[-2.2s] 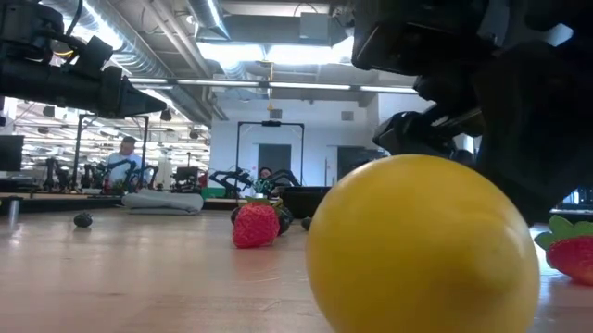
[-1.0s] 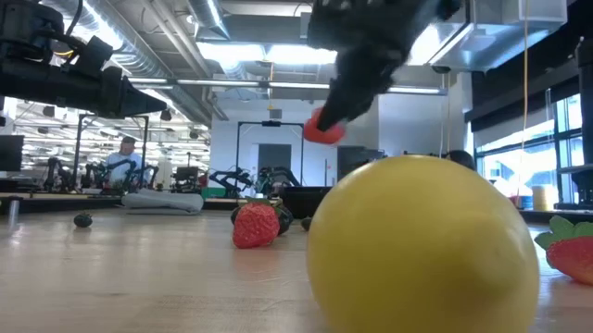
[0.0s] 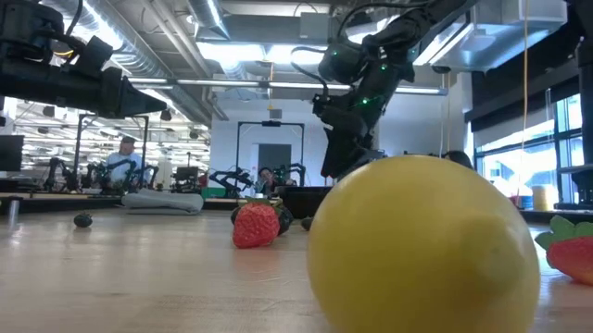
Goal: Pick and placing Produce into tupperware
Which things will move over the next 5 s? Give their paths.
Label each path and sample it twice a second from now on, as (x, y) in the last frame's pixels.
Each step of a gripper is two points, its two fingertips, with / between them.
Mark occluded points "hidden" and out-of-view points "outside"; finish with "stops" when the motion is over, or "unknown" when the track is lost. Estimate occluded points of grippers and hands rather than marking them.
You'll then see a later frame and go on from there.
red strawberry: (257, 224) (257, 224) (257, 224) (259, 219) (262, 213) (278, 177) (313, 152) (332, 188) hidden hidden hidden
robot's right gripper: (324, 176)/(332, 177) (297, 127)/(290, 143) (282, 165)/(252, 174) (280, 243)/(246, 233) (264, 236)/(245, 230) (259, 154)/(256, 161) (309, 162)/(317, 164) (318, 187)/(328, 187) (323, 154)/(336, 161) (406, 96)/(382, 117) (552, 134)/(477, 151)

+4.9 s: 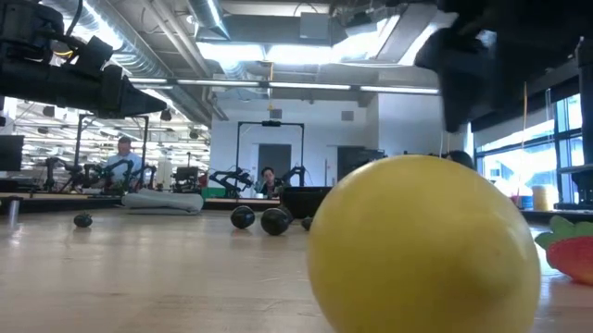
robot's right gripper: (512, 108)/(460, 133) outside/(499, 206) outside/(505, 230) outside/(527, 251) outside/(565, 278) (580, 247)/(542, 242) (378, 163)/(378, 163) (467, 147)/(467, 147) (540, 188)/(549, 179) (526, 226)/(539, 216) (526, 237)/(535, 231)

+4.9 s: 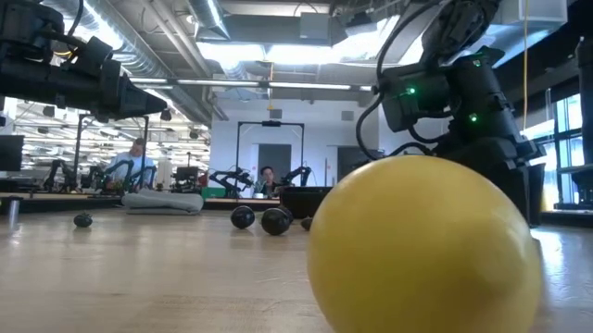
robot's right gripper: (526, 238)/(536, 230) (530, 236)/(533, 234) (530, 234)/(530, 234) (471, 179)/(471, 179) (400, 137)/(401, 137) (409, 90)/(410, 91) (441, 104)/(442, 105) (448, 155)/(449, 156) (436, 142)/(437, 144) (434, 139)/(437, 147) (431, 138)/(435, 146)

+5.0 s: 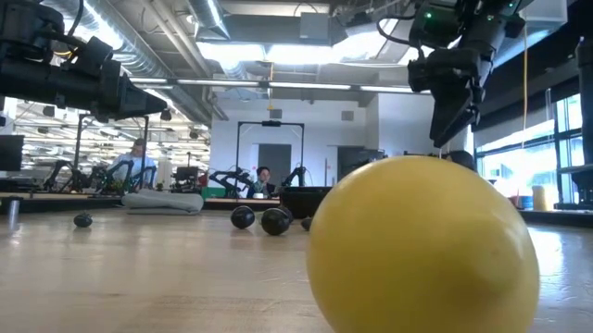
robot's right gripper: (431, 138)/(435, 146) (424, 127)/(420, 135) (434, 143)/(427, 147) (433, 172)/(427, 173) (430, 184)/(424, 184) (430, 192)/(424, 191) (432, 207)/(427, 205) (430, 206)/(429, 206) (394, 149)/(394, 149) (307, 82)/(307, 82) (311, 179)/(311, 179)

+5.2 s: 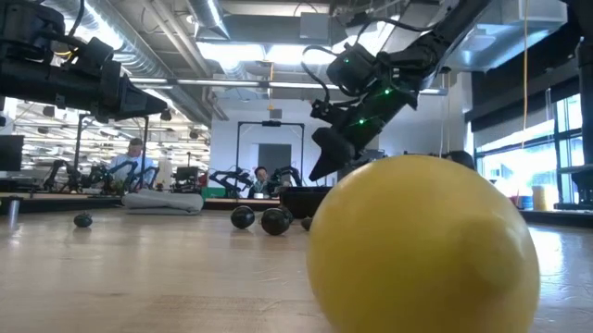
dark round grape: (284, 216) (284, 216) (284, 216) (284, 216) (289, 209) (297, 197) (306, 184) (313, 179) (319, 178) hidden hidden
robot's right gripper: (311, 179)/(312, 179) (300, 167)/(307, 164) (287, 167)/(285, 164) (286, 208)/(281, 205) (282, 226)/(278, 222) (279, 220)/(278, 218) (293, 189)/(293, 187) (302, 184)/(303, 184) (309, 180)/(310, 179) (323, 188)/(325, 188) (309, 162)/(305, 176)

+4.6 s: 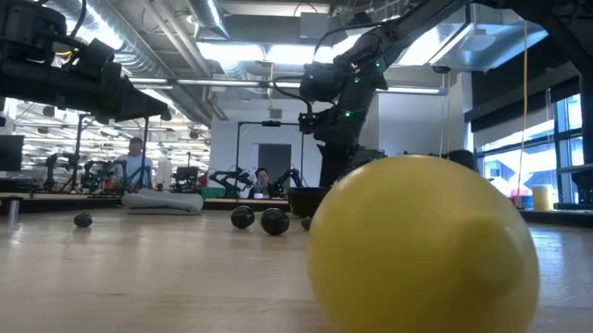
robot's right gripper: (322, 188)/(326, 187) (312, 174)/(306, 182) (309, 202)/(296, 197) (312, 221)/(301, 217) (309, 228)/(300, 224) (305, 226)/(301, 224) (305, 239)/(302, 237) (305, 238)/(302, 237) (314, 194)/(312, 194) (327, 182)/(328, 182) (327, 185)/(329, 184)

